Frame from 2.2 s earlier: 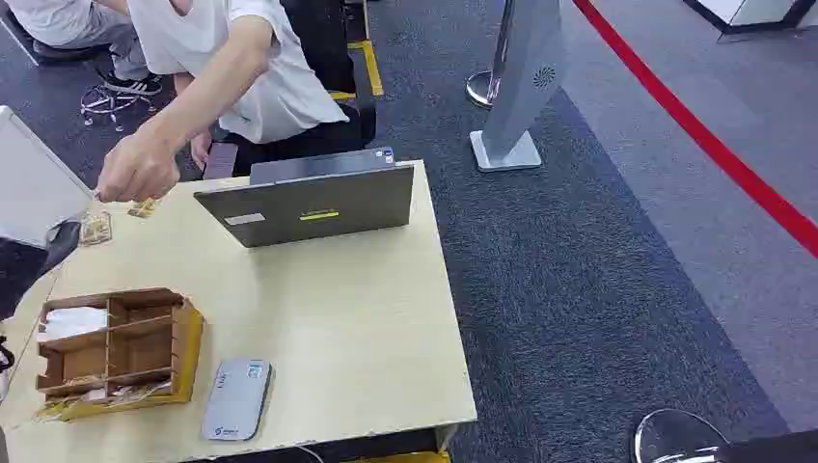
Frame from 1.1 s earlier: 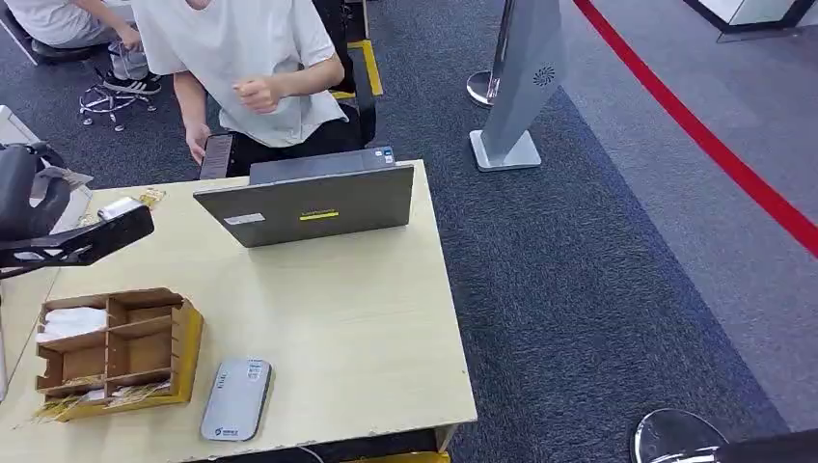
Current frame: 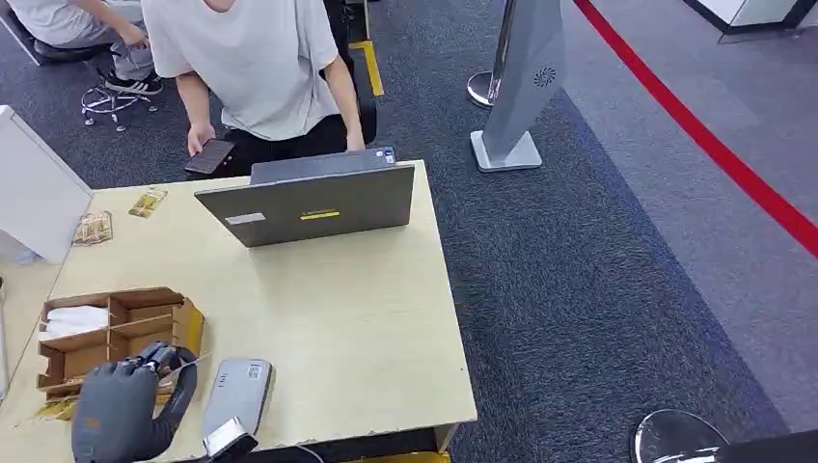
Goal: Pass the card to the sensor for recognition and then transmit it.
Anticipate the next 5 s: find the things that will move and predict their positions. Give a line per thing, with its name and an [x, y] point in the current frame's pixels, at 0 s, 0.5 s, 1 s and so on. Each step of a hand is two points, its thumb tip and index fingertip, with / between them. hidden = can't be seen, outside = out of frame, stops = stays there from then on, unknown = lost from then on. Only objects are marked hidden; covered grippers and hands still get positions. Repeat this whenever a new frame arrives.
white card: [182, 366] [190, 382] [197, 389] [203, 395] [124, 284] [45, 173] hidden hidden hidden hidden hidden
robot hand: [187, 357]/[170, 352] [193, 375]/[176, 371] [204, 380]/[189, 375] [213, 385]/[201, 379] [133, 283]/[122, 268] [52, 182]/[44, 157] [67, 241]/[50, 197] [106, 340]/[77, 276] [146, 440]/[104, 354] [129, 431]/[84, 351] [127, 418]/[83, 342]
human hand on the right: [349, 150]/[357, 156] [340, 148]/[348, 156] [275, 154]/[281, 164] [212, 162]/[217, 174] [135, 148]/[139, 164] [58, 133]/[60, 154] [92, 93]/[92, 109] [155, 47]/[152, 54] [217, 0]/[211, 0] stops

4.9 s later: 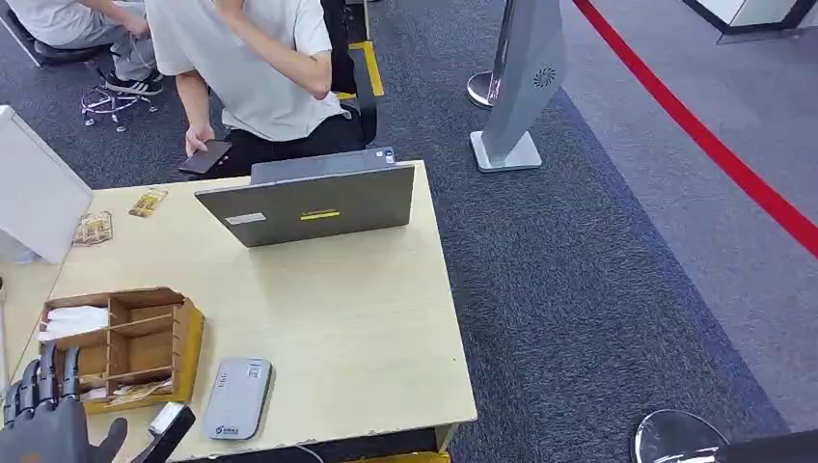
gold patterned card: [138, 391] [138, 391] [138, 391] [138, 391] [140, 385] [137, 372] [82, 257] [13, 156] hidden [98, 276] [133, 273]
brown and yellow divided box: [119, 352] [119, 352] [119, 352] [119, 352] [117, 352] [106, 357] [111, 354] [111, 354] [110, 357] [105, 364] [122, 349]
robot hand: [120, 422]/[73, 347] [147, 406]/[110, 331] [154, 405]/[120, 330] [150, 402]/[119, 338] [141, 386]/[132, 371] [137, 373]/[125, 358] [86, 259]/[75, 240] [32, 161]/[18, 133] [44, 206]/[21, 164] [18, 347]/[1, 312] outside
human hand on the right: [215, 0]/[212, 0] [217, 0]/[213, 0] [215, 0]/[211, 0] [213, 0]/[208, 0] [214, 0]/[208, 0] [216, 0]/[210, 0] [174, 39]/[179, 54] [78, 133]/[93, 168] [72, 191]/[72, 207] [103, 261]/[92, 289] [125, 266]/[130, 292]
human hand on the left: [207, 150]/[190, 157] [206, 150]/[190, 157] [198, 151]/[189, 157] [208, 149]/[190, 156] [207, 148]/[190, 156] [204, 150]/[190, 156] [202, 151]/[189, 157] [198, 150]/[187, 156] [191, 150]/[184, 156] [183, 146]/[177, 152] [186, 153]/[179, 158]

